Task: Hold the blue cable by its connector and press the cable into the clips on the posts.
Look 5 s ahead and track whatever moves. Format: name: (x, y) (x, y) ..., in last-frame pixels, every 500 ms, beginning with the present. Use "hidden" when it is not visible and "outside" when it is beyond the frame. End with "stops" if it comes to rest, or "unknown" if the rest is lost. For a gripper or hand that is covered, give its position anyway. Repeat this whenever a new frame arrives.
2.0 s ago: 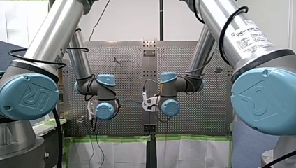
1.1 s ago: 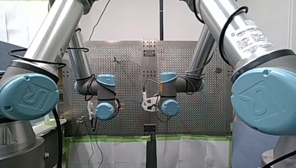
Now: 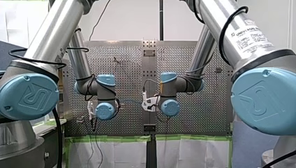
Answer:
blue cable: (98, 128) (98, 128) (98, 128) (96, 132) (95, 135) (94, 135) (93, 132) (93, 128) (93, 121) (96, 115) (99, 109)
robot's left gripper: (116, 102) (116, 102) (116, 102) (115, 107) (114, 114) (112, 118) (112, 119) (111, 112) (110, 102) (109, 85) (113, 68)
robot's right gripper: (158, 100) (158, 100) (158, 100) (158, 103) (159, 113) (159, 113) (159, 113) (156, 104) (151, 90) (147, 84) (146, 80)

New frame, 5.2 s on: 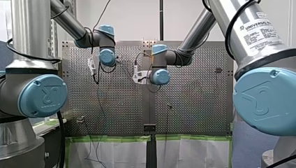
blue cable: (99, 106) (96, 104) (93, 102) (92, 102) (94, 103) (94, 103) (94, 103) (96, 103) stops
robot's left gripper: (112, 62) (109, 58) (105, 56) (104, 54) (106, 62) (106, 60) (107, 61) (107, 58) (107, 60) (108, 60) (109, 62)
robot's right gripper: (145, 78) (145, 69) (144, 61) (145, 61) (143, 59) (141, 61) (143, 60) (143, 61) (143, 61) (143, 62) (146, 63)

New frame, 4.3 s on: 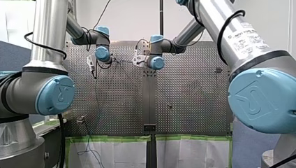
robot's left gripper: (109, 60) (109, 63) (107, 61) (105, 63) (105, 64) (106, 63) (111, 59) (112, 59) (112, 58) (113, 58) (114, 57)
robot's right gripper: (143, 61) (145, 63) (146, 65) stops

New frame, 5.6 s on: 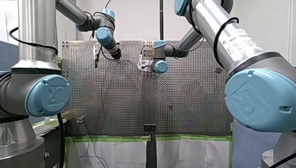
robot's left gripper: (119, 55) (120, 55) (121, 59) (124, 55) (124, 59) (124, 60) (123, 59) (122, 58) (123, 58) (129, 65) (134, 71)
robot's right gripper: (148, 66) (148, 66) (148, 66) (148, 66) (148, 66) (148, 66) (148, 66) (148, 66) (148, 67) (156, 77) (161, 78)

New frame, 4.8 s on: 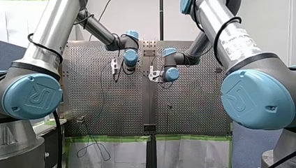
blue cable: (104, 102) (104, 101) (98, 100) (95, 100) (97, 100) (98, 100) stops
robot's left gripper: (132, 67) (137, 75) (139, 77) (146, 87) (153, 96) (157, 94) (158, 99) (159, 107) (164, 108) (165, 106) (168, 109)
robot's right gripper: (159, 79) (164, 80) (170, 91) (179, 100) (181, 99) (182, 108) (182, 107) (185, 110) (188, 109) (190, 106) (192, 107)

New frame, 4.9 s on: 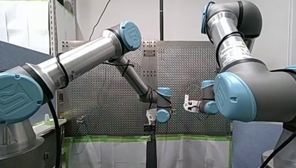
robot's left gripper: (168, 110) (168, 108) (168, 108) (165, 105) (163, 108) (160, 108) (161, 108) (159, 109) (159, 107) (166, 108) (166, 108)

